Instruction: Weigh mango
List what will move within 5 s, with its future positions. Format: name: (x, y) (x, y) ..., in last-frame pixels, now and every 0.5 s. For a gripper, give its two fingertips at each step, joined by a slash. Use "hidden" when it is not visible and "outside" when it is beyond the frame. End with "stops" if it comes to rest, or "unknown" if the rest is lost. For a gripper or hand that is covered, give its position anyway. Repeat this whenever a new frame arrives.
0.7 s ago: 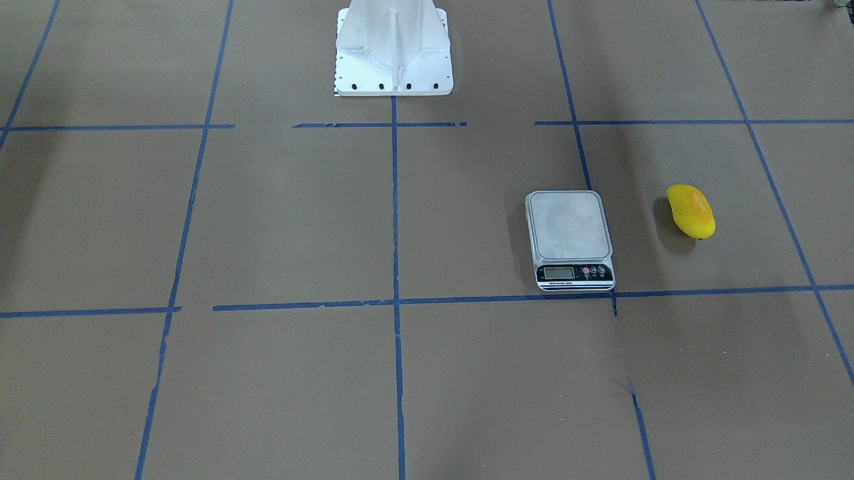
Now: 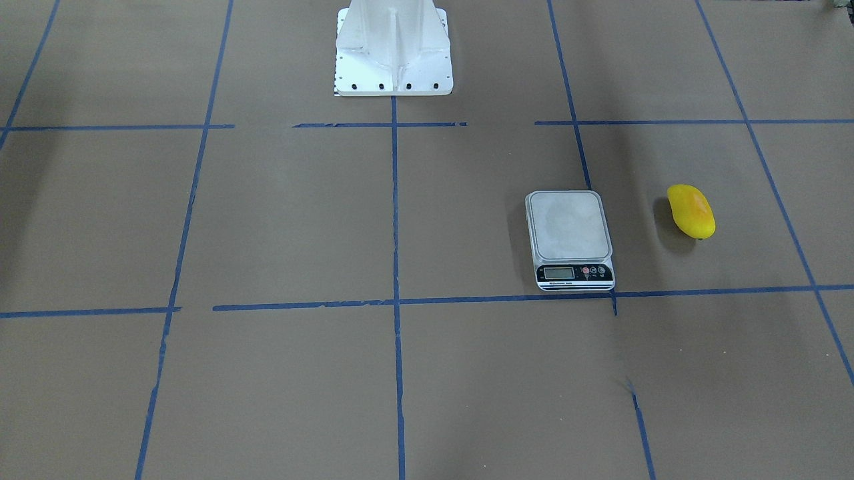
yellow mango: (691, 212) (691, 212) (691, 212) (691, 212) (691, 211) (692, 207) (693, 203) (692, 199) (671, 197) (649, 195) (621, 203)
robot's left gripper: outside outside (845, 198)/(798, 199) (752, 212)/(711, 214) (723, 219)/(684, 221) (715, 218)/(675, 220) (711, 214)/(673, 217) (702, 201)/(675, 200) (720, 179)/(689, 178) (672, 196)/(639, 197) (602, 221)/(571, 221)

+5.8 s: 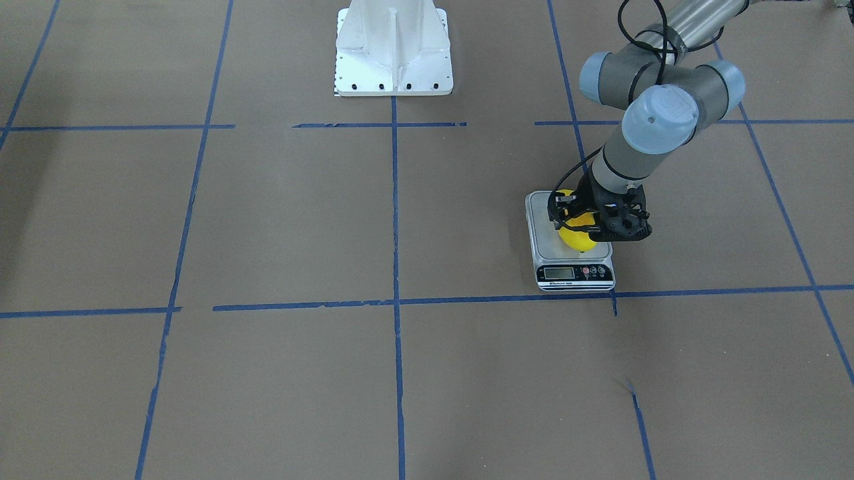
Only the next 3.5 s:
robot's left gripper: (587, 224)/(557, 225) (616, 221)/(568, 220) (761, 221)/(699, 217) outside outside outside stops

